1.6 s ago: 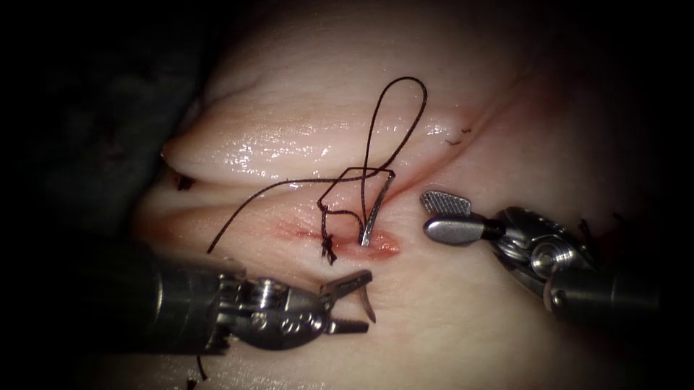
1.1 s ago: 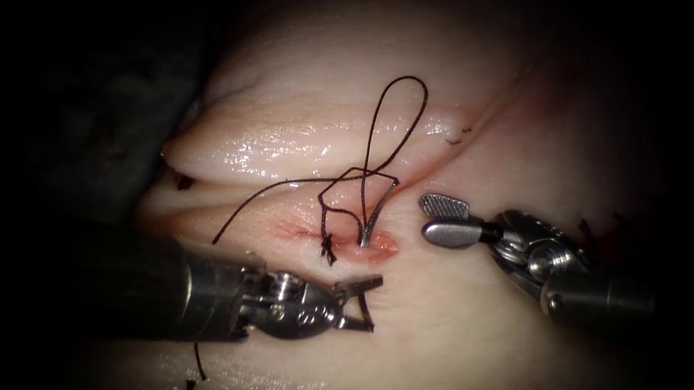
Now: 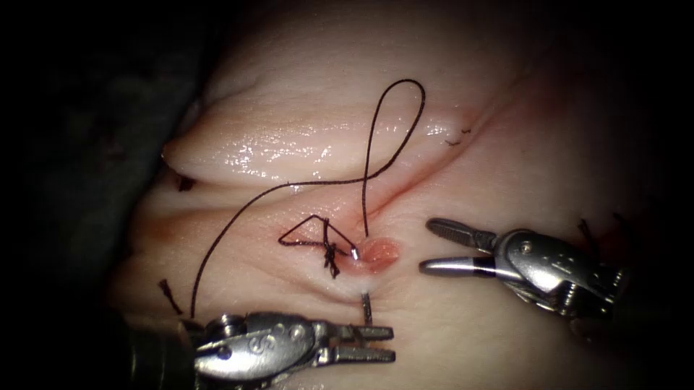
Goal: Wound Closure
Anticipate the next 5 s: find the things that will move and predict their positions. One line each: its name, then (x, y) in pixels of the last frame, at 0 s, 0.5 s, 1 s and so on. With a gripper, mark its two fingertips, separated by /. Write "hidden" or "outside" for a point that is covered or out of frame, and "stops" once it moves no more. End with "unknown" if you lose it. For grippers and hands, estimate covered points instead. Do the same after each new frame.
curved suture needle: (365, 305) (359, 338) (348, 356) (331, 352) (315, 349) (307, 347) (314, 349) (320, 351) (291, 336) (241, 312) hidden
black suture thread: (313, 200) (310, 198) (308, 201) (307, 209) (307, 218) (306, 224) (304, 227) (303, 229) (295, 237) (278, 248) (260, 249)
left gripper: (391, 333)/(394, 356) outside outside outside outside outside outside outside outside (252, 377)/(249, 389) outside
right gripper: (427, 223)/(420, 266) (396, 241)/(388, 298) (373, 253)/(366, 312) (361, 256)/(356, 302) (350, 260)/(346, 291) (344, 262)/(341, 283) (349, 262)/(345, 279) (353, 261)/(349, 275) (350, 284)/(346, 294) (345, 318)/(339, 338) (354, 317)/(343, 362)

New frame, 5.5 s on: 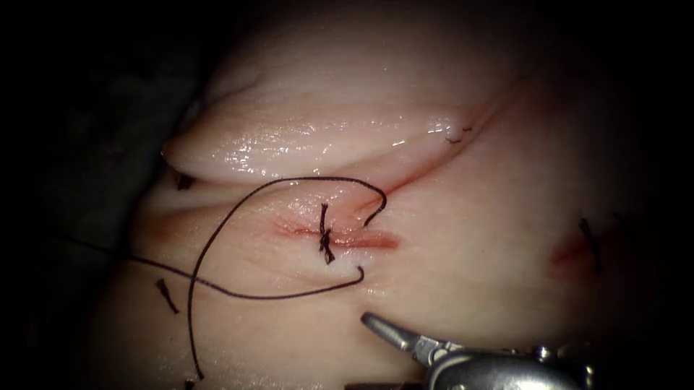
curved suture needle: hidden hidden hidden (78, 271) (96, 261) (114, 251) (116, 152) (83, 85) (87, 92) (119, 132) (140, 131)
black suture thread: (242, 250) (237, 243) (236, 245) (244, 269) (277, 279) (309, 290) (249, 290) (222, 249) (222, 252) (224, 287) (227, 282)
left gripper: outside outside outside (85, 301)/(89, 327) (110, 301)/(119, 329) (134, 301)/(149, 330) (151, 186)/(168, 212) (128, 110)/(143, 132) (134, 121)/(149, 143) (162, 157)/(177, 179) (183, 154)/(197, 175)
right gripper: (363, 316)/(347, 387) (369, 257)/(350, 323) (343, 272)/(338, 282) (331, 333)/(326, 343) outside outside outside (386, 304)/(365, 373) (350, 248)/(330, 308) (317, 336)/(311, 349) (331, 272)/(313, 295)

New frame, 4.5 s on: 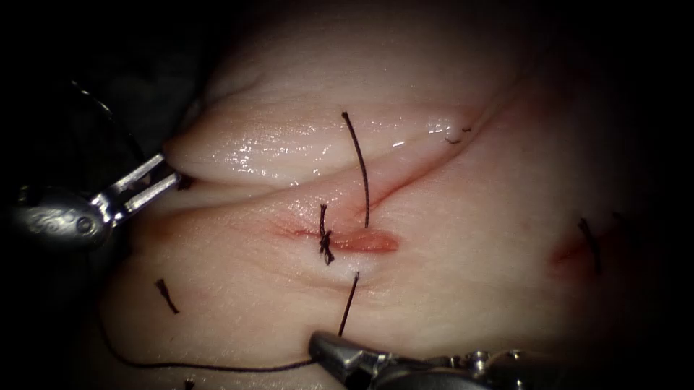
curved suture needle: (119, 132) (140, 131) (160, 129) (181, 128) (186, 130) (222, 116) (264, 110) (304, 107) (345, 104) stops
black suture thread: (224, 287) (227, 282) (230, 276) (233, 271) (236, 269) (240, 257) (239, 242) (236, 226) (233, 210) (230, 206) (226, 201)
left gripper: (162, 157)/(177, 179) (183, 154)/(197, 175) (204, 151)/(217, 172) (226, 147)/(237, 169) (230, 151)/(242, 172) (269, 137)/(281, 158) (262, 136)/(270, 152) (240, 139)/(244, 150) (219, 142)/(218, 147) (231, 108)/(230, 113) (243, 74)/(242, 79)
right gripper: (317, 336)/(311, 349) (331, 272)/(313, 295) (346, 208)/(316, 242) (360, 144)/(318, 188) (359, 133)/(348, 147) (378, 110)/(348, 140) (400, 116)/(361, 154) (420, 129)/(378, 172) (441, 142)/(396, 191) (429, 151)/(384, 201) (418, 160)/(372, 210)

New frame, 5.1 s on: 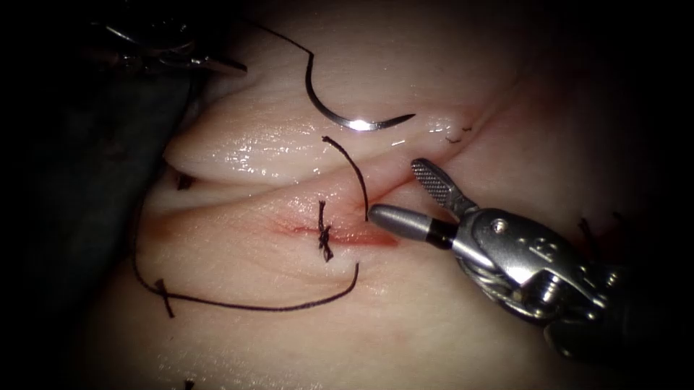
curved suture needle: (345, 107) (341, 104) (292, 109) (220, 131) (218, 156) (252, 174) (258, 171) (259, 166) (252, 160) (245, 168) (241, 183)
black suture thread: (226, 200) (223, 200) (215, 208) (201, 218) (206, 226) (222, 232) (226, 233) (226, 241) (234, 248) (252, 237) (271, 223)
left gripper: (245, 67)/(244, 73) (223, 54)/(222, 59) (183, 30)/(186, 36) (139, 11)/(145, 18) (161, 21)/(169, 29) (213, 39)/(222, 50) (221, 40)/(229, 50) (219, 46)/(228, 56) (191, 64)/(201, 74) (166, 115)/(175, 124) (149, 166)/(158, 174)
right gripper: (415, 161)/(370, 212) (413, 165)/(368, 215) (411, 174)/(366, 227) (413, 181)/(369, 237) (344, 210)/(317, 249) (226, 243)/(221, 257) (129, 226)/(125, 239) (82, 235)/(78, 248) (85, 259)/(82, 273) (121, 207)/(105, 265) (171, 149)/(144, 234)

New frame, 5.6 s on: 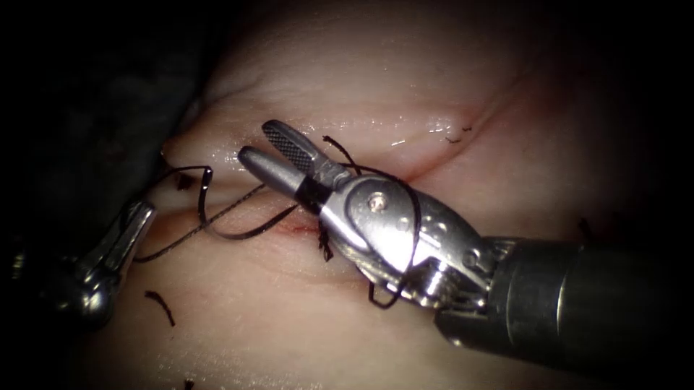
curved suture needle: (241, 214) (223, 229) (206, 244) (241, 258) (212, 255) (258, 229) (275, 235) (273, 242) (268, 247) stops
black suture thread: (293, 214) (277, 217) (260, 220) (278, 206) (288, 210) (298, 216) (306, 221) (313, 221) (324, 217) (335, 209) (338, 200)
left gripper: (142, 203)/(154, 210) (147, 151)/(165, 160) (152, 99)/(176, 110) (215, 35)/(232, 47) (244, 31)/(258, 41) (264, 42)/(277, 56) (262, 103)/(273, 115) (247, 142)/(257, 152) (234, 178)/(246, 187) (232, 204)/(246, 214) (240, 205)/(254, 214)
right gripper: (267, 124)/(242, 153) (267, 173)/(239, 219) (267, 222)/(235, 285) (246, 250)/(227, 320) (215, 268)/(203, 342) (214, 264)/(205, 341) (202, 252)/(201, 338) (223, 208)/(216, 300) (278, 165)/(250, 246) (339, 148)/(292, 200) (350, 151)/(315, 181)

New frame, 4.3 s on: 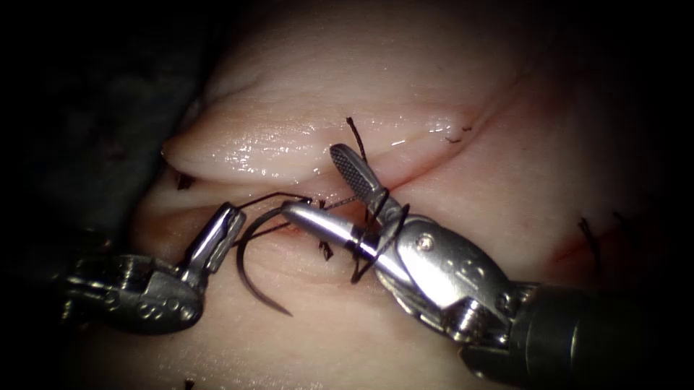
curved suture needle: (262, 249) (264, 248) (267, 246) (270, 244) (270, 244) (271, 244) (267, 213) (272, 131) (283, 57) (287, 33) hidden
black suture thread: (334, 212) (337, 204) (340, 196) (345, 190) (345, 191) (337, 195) (330, 176) (321, 167) (327, 166) (343, 161) (351, 161)
left gripper: (229, 204)/(243, 214) (237, 204)/(251, 214) (244, 203)/(258, 213) (248, 198)/(262, 209) (249, 196)/(264, 207) (249, 175)/(264, 186) (245, 62)/(257, 70) (257, 4)/(268, 11) outside outside outside
right gripper: (334, 147)/(283, 208) (346, 150)/(306, 189) (357, 146)/(321, 173) (368, 131)/(325, 161) (376, 129)/(324, 164) (352, 161)/(344, 168) (354, 180)/(342, 187) (336, 211)/(325, 219) (335, 237)/(326, 246) (361, 243)/(352, 253) (375, 249)/(366, 259)

